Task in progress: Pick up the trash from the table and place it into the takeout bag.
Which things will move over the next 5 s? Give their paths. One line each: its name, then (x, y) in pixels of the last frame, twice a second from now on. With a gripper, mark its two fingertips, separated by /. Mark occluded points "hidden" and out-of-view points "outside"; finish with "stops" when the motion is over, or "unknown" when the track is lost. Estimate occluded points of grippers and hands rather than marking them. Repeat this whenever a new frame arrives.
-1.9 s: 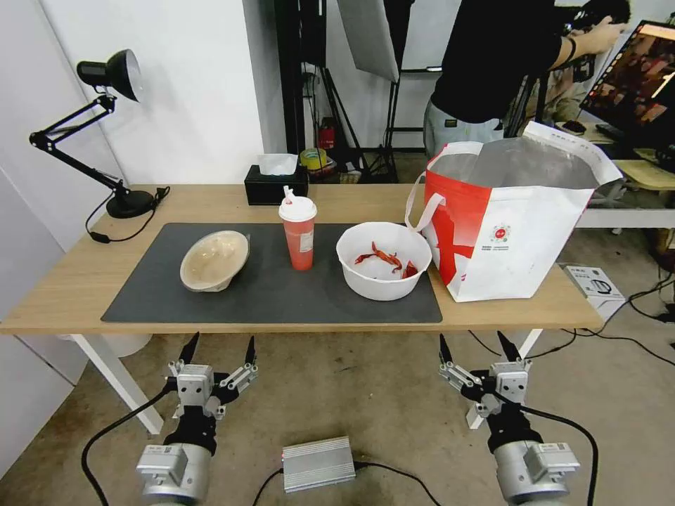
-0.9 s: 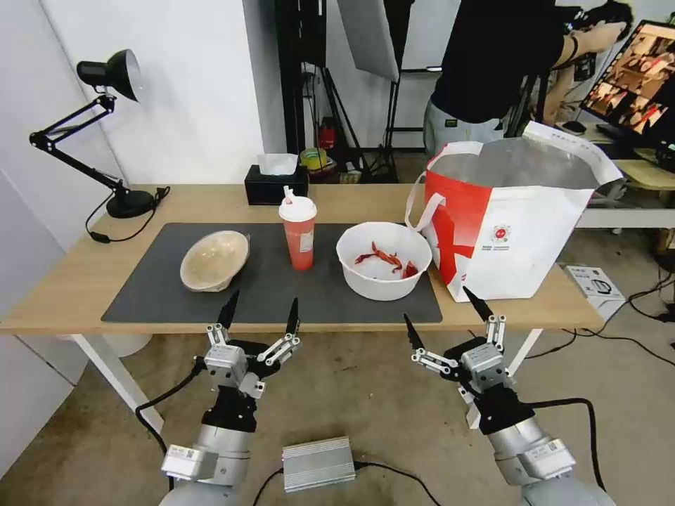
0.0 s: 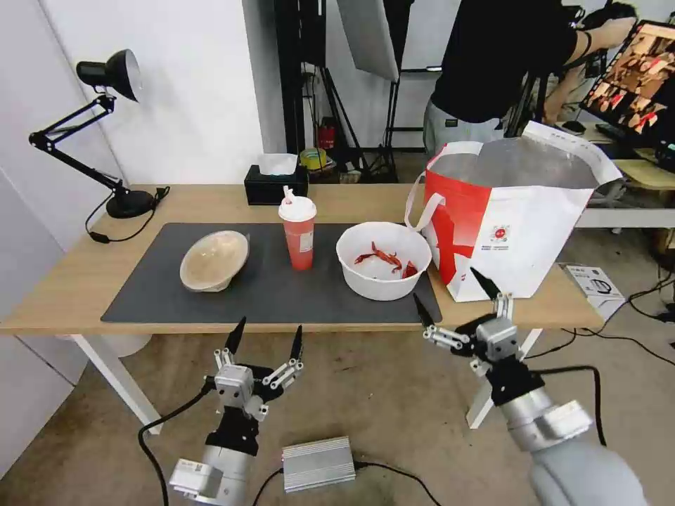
robot's left gripper: (243, 322)/(301, 329) (229, 323)/(288, 330) (221, 323)/(280, 329) (211, 321)/(272, 326) (209, 322)/(270, 326) (206, 323)/(267, 327) (206, 324)/(267, 328) (210, 328)/(270, 332) (211, 329)/(271, 332) (216, 331)/(276, 334) (217, 331)/(276, 335)
robot's right gripper: (474, 271)/(416, 297) (450, 235)/(402, 271) (410, 218)/(370, 254) (366, 216)/(332, 245) (352, 226)/(321, 253) (354, 226)/(329, 260) (363, 233)/(340, 267) (367, 237)/(344, 268) (364, 246)/(341, 276) (372, 257)/(350, 287) (381, 262)/(359, 292)

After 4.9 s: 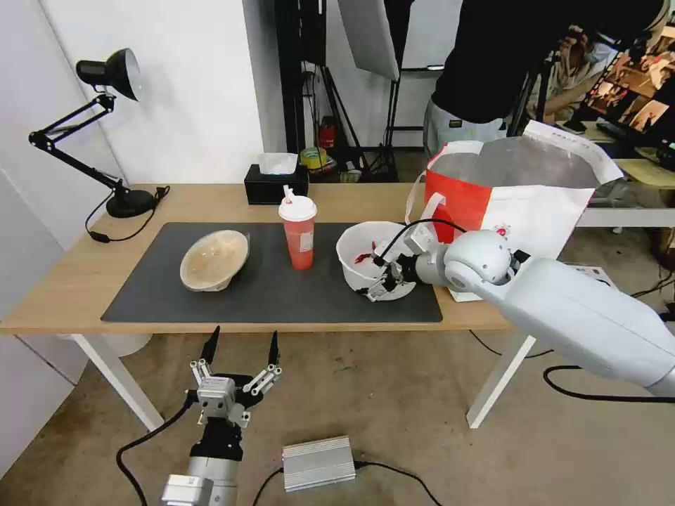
white plastic bowl with food scraps: (384, 260) (388, 252) (393, 243) (389, 242) (378, 244) (369, 252) (370, 241) (368, 205) (367, 170) (390, 129) (428, 115)
robot's right gripper: (380, 262)/(358, 292) (382, 262)/(361, 289) (375, 274)/(367, 284) (369, 278)/(369, 278) (349, 269)/(349, 270) (337, 282)/(337, 282) (340, 277)/(340, 277) (337, 242)/(337, 242) (332, 204)/(332, 204) (353, 161)/(353, 161) (388, 140)/(387, 140)

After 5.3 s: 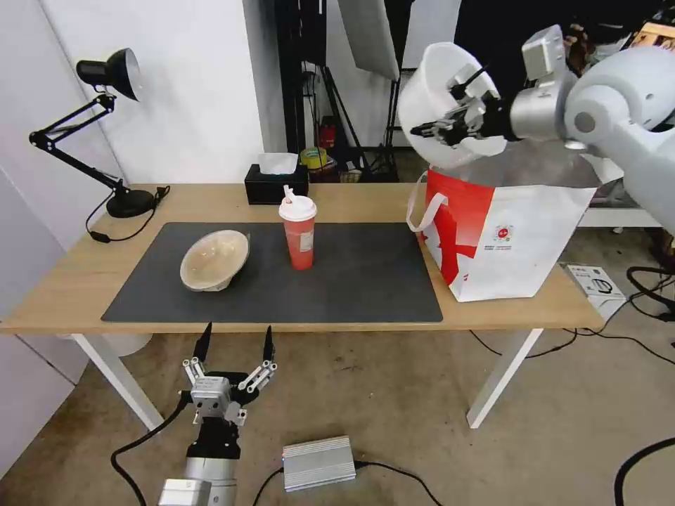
white plastic bowl with food scraps: (451, 108) (489, 126) (510, 158) (508, 182) (499, 184) (481, 189) (465, 194) (461, 193) (457, 192) hidden hidden
red and white takeout bag: (508, 212) (508, 212) (510, 218) (518, 234) (516, 233) (502, 229) (488, 225) (485, 223) (483, 220) (493, 222) (510, 227)
robot's left gripper: (209, 328)/(271, 330) (210, 331)/(271, 333) (204, 327)/(266, 329) (205, 328)/(267, 330) (211, 329)/(272, 332) (215, 334)/(276, 336) (220, 338)/(281, 341) (228, 342)/(288, 346) stops
robot's right gripper: (412, 131)/(412, 131) (455, 148)/(455, 148) (474, 189)/(474, 189) (474, 202)/(474, 202) (467, 204)/(467, 204) (441, 210)/(441, 210) (433, 210)/(433, 210) (444, 205)/(427, 212) (455, 199)/(425, 214) (459, 181)/(427, 194) (464, 156)/(430, 170)

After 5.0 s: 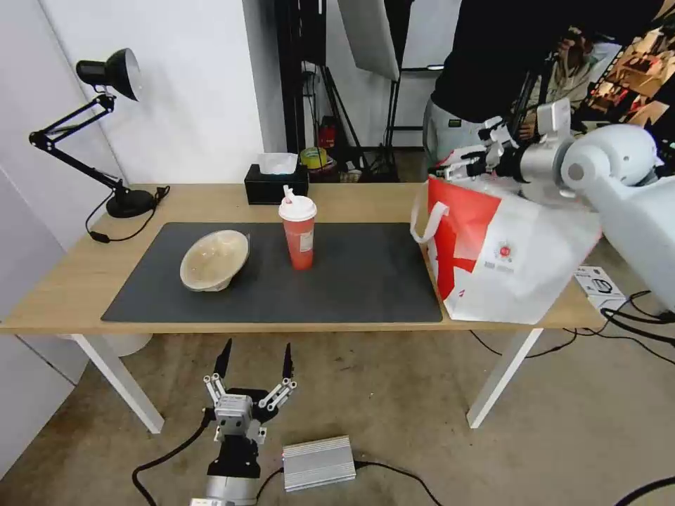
robot's left gripper: (229, 344)/(289, 347) (225, 343)/(286, 346) (219, 339)/(281, 342) (202, 329)/(265, 330) (188, 325)/(254, 324) (189, 326)/(255, 325) (191, 326)/(256, 326) stops
robot's right gripper: (464, 156)/(430, 170) (468, 138)/(433, 152) (464, 123)/(427, 136) (447, 96)/(399, 107) (459, 169)/(399, 187) (472, 294)/(412, 303) (462, 345)/(403, 348) (450, 358)/(393, 362) (455, 345)/(396, 348) (458, 342)/(398, 344) (460, 335)/(399, 338)

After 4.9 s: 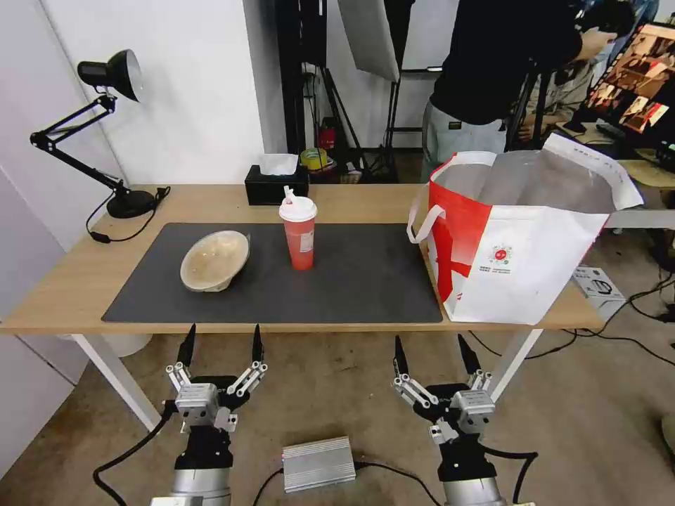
robot's left gripper: (192, 330)/(258, 328) (191, 329)/(257, 328) (183, 328)/(250, 327) (181, 330)/(249, 328) (177, 332)/(245, 330) (176, 335)/(245, 333) (176, 336)/(245, 333) (176, 337)/(245, 334) stops
robot's right gripper: (460, 337)/(399, 339) (425, 300)/(369, 311) (365, 268)/(315, 287) (336, 250)/(287, 269) (329, 232)/(281, 249) (320, 230)/(273, 247) (318, 234)/(271, 251) (312, 237)/(266, 248) (314, 234)/(270, 242) (315, 232)/(272, 239) (316, 226)/(275, 232)

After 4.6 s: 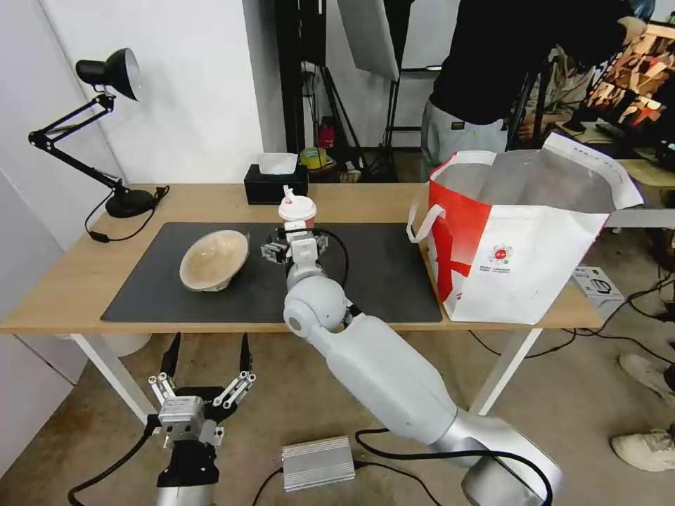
red drink cup with white lid: (298, 230) (298, 230) (299, 230) (300, 230) (301, 226) (308, 205) (348, 165) (436, 129) (524, 102) (542, 122) (520, 153)
robot's right gripper: (313, 230)/(270, 236) (317, 226)/(276, 232) (321, 222)/(281, 228) (322, 225)/(284, 229) (311, 235)/(288, 238) (303, 214)/(299, 215) (333, 177)/(330, 177) (433, 144)/(430, 144) (504, 115)/(500, 115) (530, 130)/(527, 130) (507, 164)/(504, 164)

